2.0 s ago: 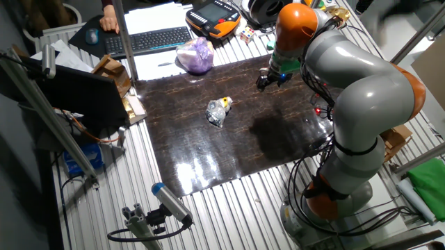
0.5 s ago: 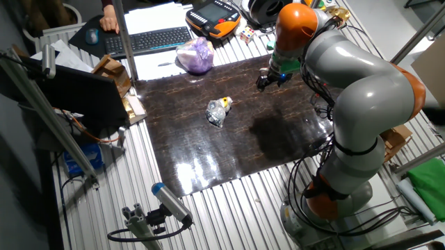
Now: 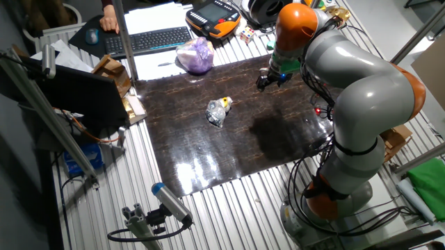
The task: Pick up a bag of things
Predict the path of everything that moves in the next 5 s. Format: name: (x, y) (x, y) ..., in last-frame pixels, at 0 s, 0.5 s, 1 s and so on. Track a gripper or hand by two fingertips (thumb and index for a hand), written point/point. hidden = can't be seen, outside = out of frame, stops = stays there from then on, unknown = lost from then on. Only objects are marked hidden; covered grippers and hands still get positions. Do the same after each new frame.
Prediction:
gripper: (259, 90)/(277, 86) (259, 90)/(277, 86) (261, 91)/(274, 87) (265, 90)/(269, 89) (262, 91)/(262, 91) (255, 91)/(255, 91) (252, 93)/(252, 93) (248, 93)/(248, 93) (244, 95)/(244, 95) stops

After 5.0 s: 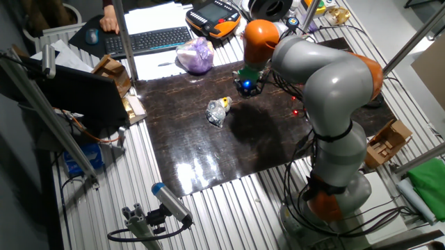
small clear plastic bag: (218, 111) (218, 111) (218, 111) (218, 111) (218, 111) (218, 111) (218, 111) (218, 111) (219, 111) (221, 110) (227, 107)
gripper: (242, 97)/(242, 97) (239, 96)/(240, 97) (231, 94)/(240, 99) (223, 91)/(238, 101) (220, 94)/(233, 104) (218, 95)/(231, 106) (217, 98)/(229, 109) (218, 98)/(229, 110) (222, 101)/(229, 107) (223, 101)/(229, 105) (228, 98)/(233, 102)

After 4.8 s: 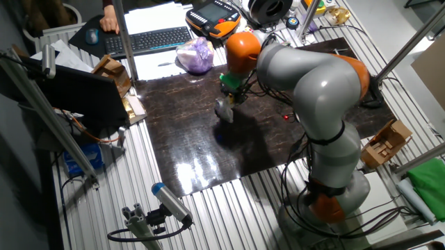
small clear plastic bag: (225, 108) (231, 106) (237, 103) (240, 103) (241, 102) (240, 102) (239, 101) (244, 97) (249, 91) (250, 89) (251, 88)
human hand: (118, 33)/(113, 31) (118, 33)/(113, 31) (118, 33)/(113, 31) (118, 33)/(113, 31) (118, 33)/(113, 31) (118, 33)/(113, 31) (118, 33)/(113, 31) (118, 33)/(113, 31) (118, 32)/(113, 29) (146, 23)/(142, 27) (172, 24)/(172, 30)
gripper: (226, 99)/(232, 103) (232, 96)/(238, 99) (237, 93)/(243, 96) (239, 93)/(245, 96) (240, 93)/(246, 96) (241, 93)/(247, 96) (241, 92)/(247, 97) (247, 88)/(251, 93) (251, 83)/(256, 88) (254, 80)/(259, 85) (254, 79)/(259, 84)

